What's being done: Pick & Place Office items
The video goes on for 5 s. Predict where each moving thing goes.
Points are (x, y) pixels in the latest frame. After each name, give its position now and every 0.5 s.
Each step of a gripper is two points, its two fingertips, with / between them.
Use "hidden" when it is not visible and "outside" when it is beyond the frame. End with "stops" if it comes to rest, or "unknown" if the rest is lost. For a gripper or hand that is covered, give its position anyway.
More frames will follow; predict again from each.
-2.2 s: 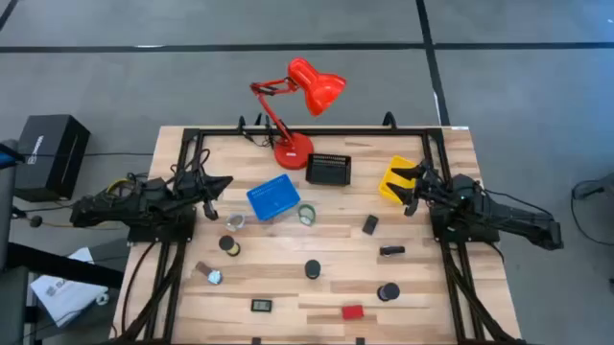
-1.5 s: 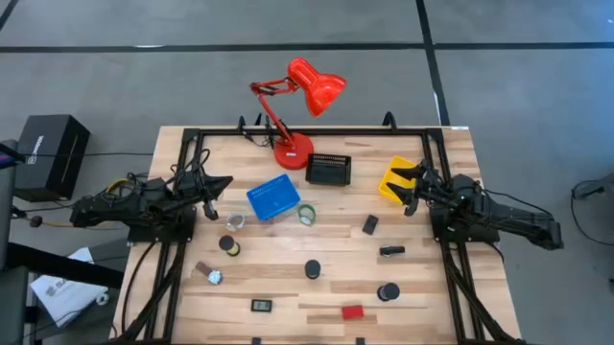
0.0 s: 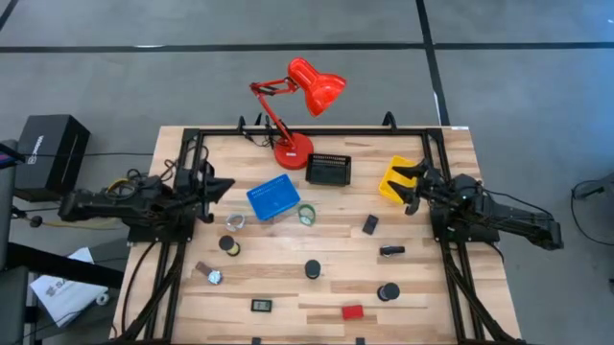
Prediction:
clear tape roll: (235, 222) (235, 222) (235, 222) hidden hidden hidden hidden (263, 184) hidden hidden hidden
robot's left gripper: (235, 181)/(235, 181) (249, 161)/(249, 161) (253, 193)/(257, 199) (236, 215)/(242, 222) (238, 222)/(245, 227) (240, 225)/(241, 226) (252, 204)/(253, 204) (275, 184)/(275, 185) (271, 181)/(272, 182) (269, 179)/(272, 182) (272, 170)/(277, 176)

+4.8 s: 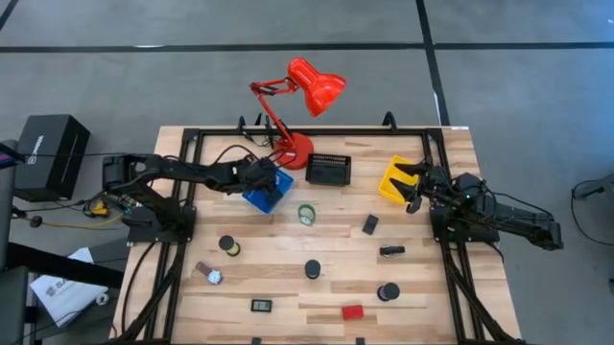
green jar with black lid: (313, 269) (313, 269) (313, 269) (313, 269) (313, 269) (313, 269) (313, 269) (313, 268) (313, 267) (315, 262) (319, 228)
robot's left gripper: (271, 175)/(276, 181) (280, 163)/(285, 169) (293, 186)/(294, 193) (295, 206)/(295, 214) (307, 220)/(306, 228) (319, 241)/(314, 257) (328, 262)/(322, 280) (322, 260)/(318, 278) (320, 261)/(315, 277) (320, 261)/(316, 275) (327, 223)/(326, 238)
robot's right gripper: (390, 178)/(394, 165) (388, 182)/(392, 169) (383, 198)/(384, 183) (380, 215)/(378, 199) (376, 219)/(375, 203) stops

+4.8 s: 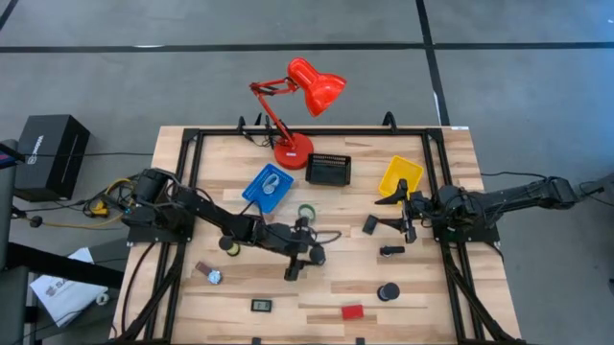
green jar with black lid: (318, 256) (321, 187) (319, 180) (318, 174) stops
robot's left gripper: (324, 247)/(322, 261) (322, 176)/(325, 190) (319, 150)/(325, 161) (318, 155)/(324, 165) (317, 157)/(323, 168) (314, 161)/(320, 171) (314, 160)/(321, 172) (315, 152)/(322, 163) (314, 163)/(319, 178) (309, 183)/(311, 200) (309, 181)/(312, 198)

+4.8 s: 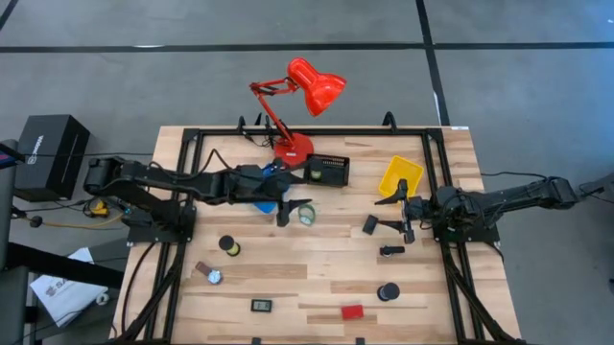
robot's right gripper: (376, 221)/(374, 204) (375, 219)/(374, 202) (373, 209)/(374, 192) (363, 221)/(360, 205) (379, 235)/(370, 222) (377, 236)/(367, 223) (377, 232)/(366, 221) (378, 232)/(366, 222) (373, 230)/(367, 223) (378, 216)/(374, 208) (393, 175)/(396, 166)

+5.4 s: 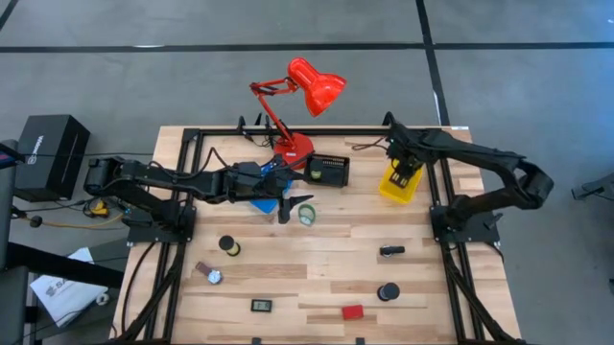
robot's left gripper: (310, 178)/(313, 195) (310, 178)/(313, 195) (310, 178)/(313, 195) (310, 178)/(313, 195) (310, 178)/(313, 195) (310, 179)/(313, 195) (311, 181)/(313, 198) (313, 194)/(314, 212) (319, 200)/(320, 215) (312, 212)/(314, 225) (294, 223)/(295, 236)
robot's right gripper: (402, 170)/(406, 164) (400, 180)/(404, 174) (402, 183)/(408, 173) (396, 180)/(400, 173) (369, 191)/(370, 184) (359, 211)/(358, 204) (369, 223)/(367, 216) (366, 221)/(364, 214) (366, 221)/(364, 213) (364, 221)/(362, 213) (359, 223)/(358, 216)

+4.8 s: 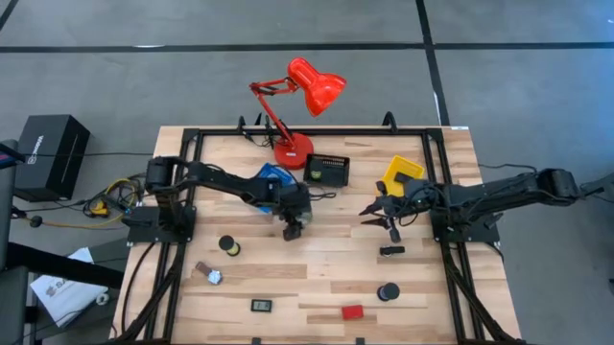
robot's left gripper: (300, 217)/(301, 230) (297, 217)/(298, 231) (291, 229)/(291, 242) (294, 231)/(294, 232) (275, 195)/(276, 195) (265, 191)/(265, 191) (268, 192)/(268, 192) (266, 191)/(270, 194) (267, 188)/(272, 192) (283, 173)/(286, 178) (287, 174)/(290, 179)

